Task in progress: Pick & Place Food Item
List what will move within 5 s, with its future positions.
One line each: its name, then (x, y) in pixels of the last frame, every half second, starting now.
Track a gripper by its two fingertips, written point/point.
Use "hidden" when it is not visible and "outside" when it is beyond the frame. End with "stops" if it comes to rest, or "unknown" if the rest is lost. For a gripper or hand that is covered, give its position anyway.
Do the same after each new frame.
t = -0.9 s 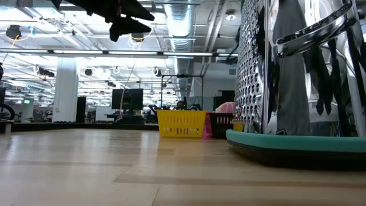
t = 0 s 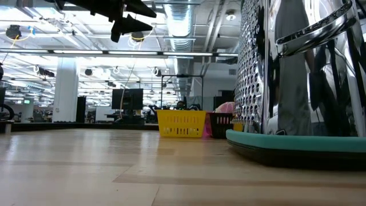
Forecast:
red food box: hidden hidden hidden hidden (216, 70) (205, 81) (197, 98) (200, 113) (202, 126) stops
robot's left gripper: (153, 28)/(156, 17) (152, 29)/(156, 17) (152, 29)/(156, 18) (152, 30)/(156, 18) (152, 29)/(156, 18) (152, 29)/(156, 18) (152, 29)/(156, 19) (152, 28)/(156, 18) (136, 21)/(137, 11) (113, 43)/(113, 34) (99, 43)/(98, 34)
robot's right gripper: (297, 134)/(301, 130) (299, 140)/(303, 136) (297, 135)/(298, 134) (288, 92)/(288, 92) (251, 47)/(251, 47) (211, 59)/(211, 59) (198, 83)/(198, 83) (215, 93)/(217, 94) (225, 48)/(228, 50) (250, 30)/(252, 35) (248, 41)/(250, 46)

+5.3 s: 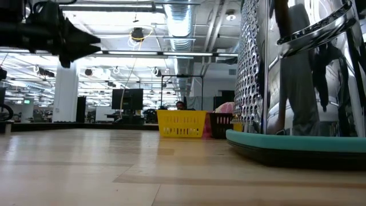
robot's left gripper: (101, 48)/(101, 41) (103, 67)/(104, 61) (104, 78)/(105, 73) stops
robot's right gripper: (256, 38)/(257, 43) (272, 46)/(271, 52) (283, 53)/(281, 58) (294, 58)/(291, 62) (291, 65)/(289, 70) stops

